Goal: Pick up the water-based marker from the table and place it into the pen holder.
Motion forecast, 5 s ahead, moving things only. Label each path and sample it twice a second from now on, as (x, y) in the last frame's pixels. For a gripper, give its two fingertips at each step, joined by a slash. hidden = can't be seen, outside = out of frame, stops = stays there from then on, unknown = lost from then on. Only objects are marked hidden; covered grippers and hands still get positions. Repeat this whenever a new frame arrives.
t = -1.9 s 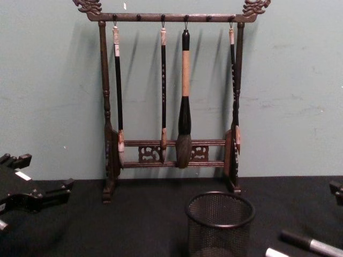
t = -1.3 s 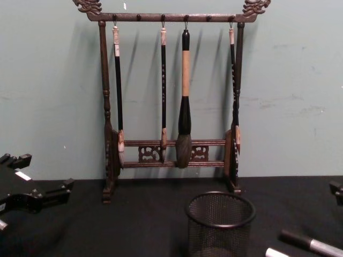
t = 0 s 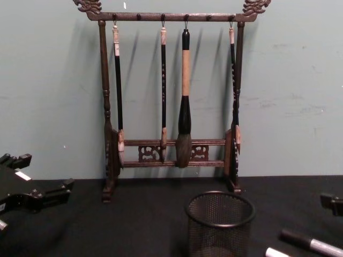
robot's right gripper: (325, 198)/outside (313, 234)/(337, 206) outside/(315, 238) outside/(304, 245) outside/(302, 249) outside/(300, 251) outside/(301, 252) outside/(300, 254) outside/(298, 255) outside outside

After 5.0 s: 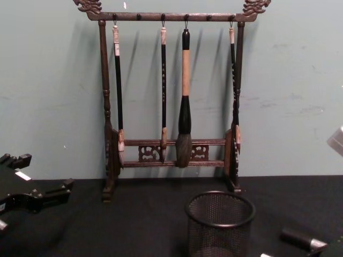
white marker with orange band: (301, 256) (301, 226) (296, 146) (226, 130) (201, 149) (197, 181) (208, 209) (211, 214) stops
robot's right gripper: outside (285, 213)/(290, 208) (276, 126)/(282, 123) (208, 112)/(214, 109) (186, 125)/(192, 123) (178, 163)/(184, 160) (173, 167)/(187, 160) (174, 156)/(205, 142) (256, 145)/(283, 132) (290, 202)/(317, 185) (292, 233)/(314, 209)

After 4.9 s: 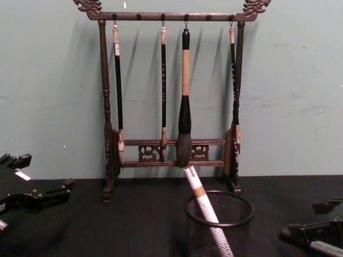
silver marker with black cap: (316, 246) (316, 246) (316, 246) (316, 246) (314, 251) (272, 202) (231, 153) (211, 156) (199, 171) (202, 176) (210, 208)
robot's right gripper: (292, 229)/(315, 207) (294, 248)/(314, 222) (293, 255)/(313, 229) (295, 252)/(310, 232) (301, 244)/(306, 238) (293, 211)/(298, 205) (221, 122)/(228, 119) (177, 143)/(184, 140) (183, 152)/(191, 149) (186, 160)/(193, 157) (178, 160)/(196, 154)

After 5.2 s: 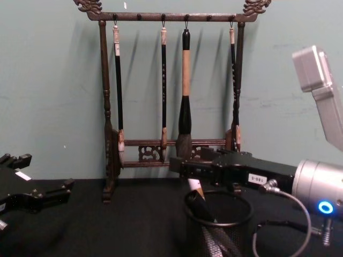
robot's right gripper: (173, 162)/(202, 152) (228, 128)/(258, 119) (294, 153)/(331, 143) (295, 183)/(333, 169) stops

